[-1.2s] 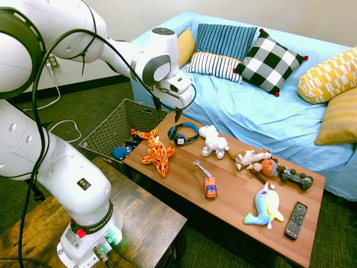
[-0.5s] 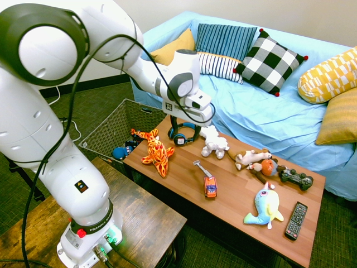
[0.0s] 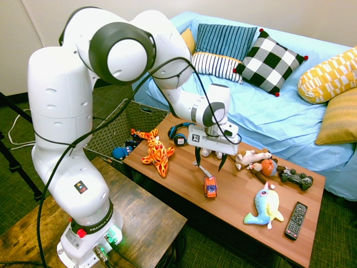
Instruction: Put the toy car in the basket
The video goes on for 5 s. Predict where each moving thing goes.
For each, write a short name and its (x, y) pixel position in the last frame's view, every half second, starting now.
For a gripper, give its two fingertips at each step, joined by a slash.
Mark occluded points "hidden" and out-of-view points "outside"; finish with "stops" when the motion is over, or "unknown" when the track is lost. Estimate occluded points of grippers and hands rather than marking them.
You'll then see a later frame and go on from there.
orange toy ladder truck: (209, 183) (209, 183) (209, 183) (209, 183) (211, 184) (211, 184) (182, 151) (154, 123) (127, 98) (120, 97) hidden
gripper: (219, 169)/(201, 164) (223, 178)/(206, 173) (221, 180)/(203, 174) (219, 181)/(203, 175) (218, 182)/(207, 178) (219, 181)/(210, 178) (188, 146)/(178, 145) (143, 107)/(134, 108) (132, 92)/(123, 93) (125, 92)/(117, 94) (123, 88)/(115, 89)

